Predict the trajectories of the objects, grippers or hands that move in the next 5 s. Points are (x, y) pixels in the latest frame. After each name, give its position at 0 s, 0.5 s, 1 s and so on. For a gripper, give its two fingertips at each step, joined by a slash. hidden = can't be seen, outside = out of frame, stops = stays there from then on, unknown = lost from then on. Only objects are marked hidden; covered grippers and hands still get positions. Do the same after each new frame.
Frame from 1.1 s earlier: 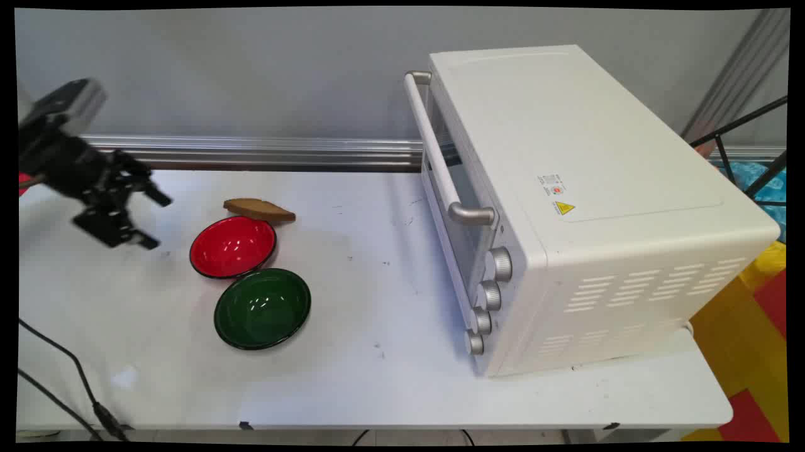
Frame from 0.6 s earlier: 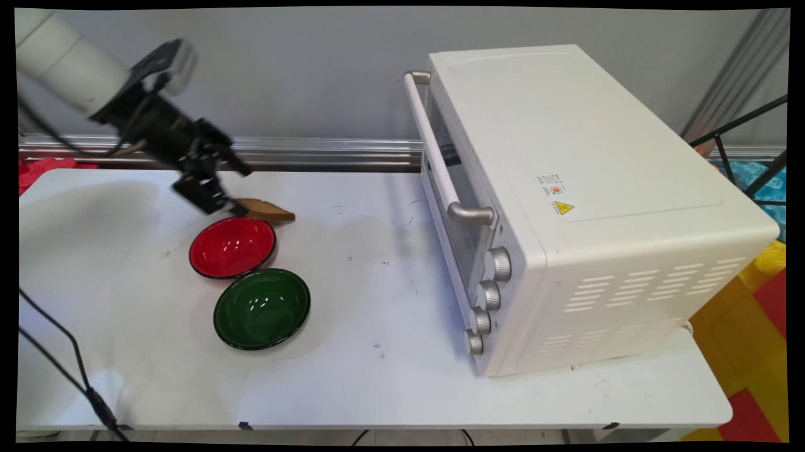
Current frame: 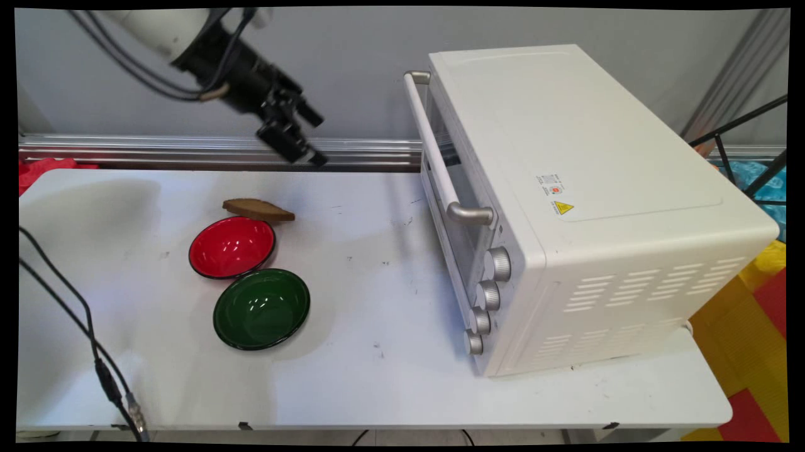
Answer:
white oven door with glass and handle: (450, 188) (450, 188) (450, 188) (450, 188) (450, 188) (450, 188) (450, 188) (442, 190) (427, 194) (411, 200) (400, 205)
black robot gripper: (323, 161)/(320, 122) (360, 137)/(352, 100) (397, 114)/(385, 78) (422, 99)/(409, 70) (426, 105)/(417, 88) (437, 121)/(428, 106) (441, 132)/(433, 117) (429, 141)/(423, 126) (404, 152)/(398, 137) (376, 164)/(372, 150) (361, 180)/(359, 166)

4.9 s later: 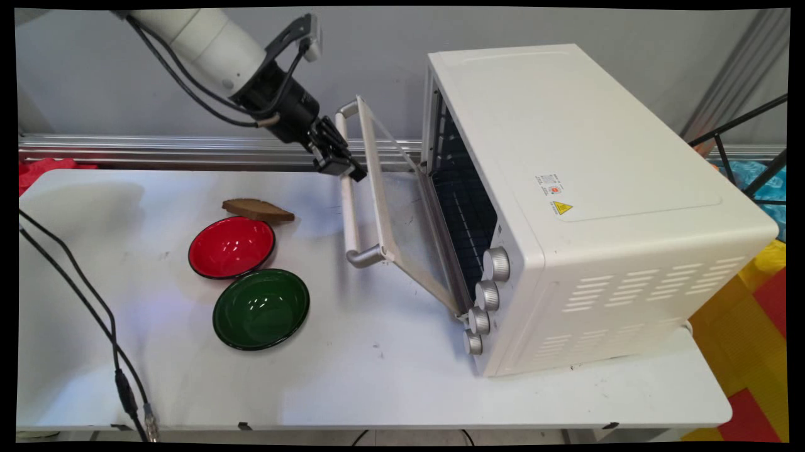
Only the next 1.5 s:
white oven door with glass and handle: (401, 205) (394, 211) (388, 218) (382, 226)
black robot gripper: (362, 178)/(360, 164) (354, 194)/(351, 179) (341, 205)/(339, 190) (328, 215)/(327, 201)

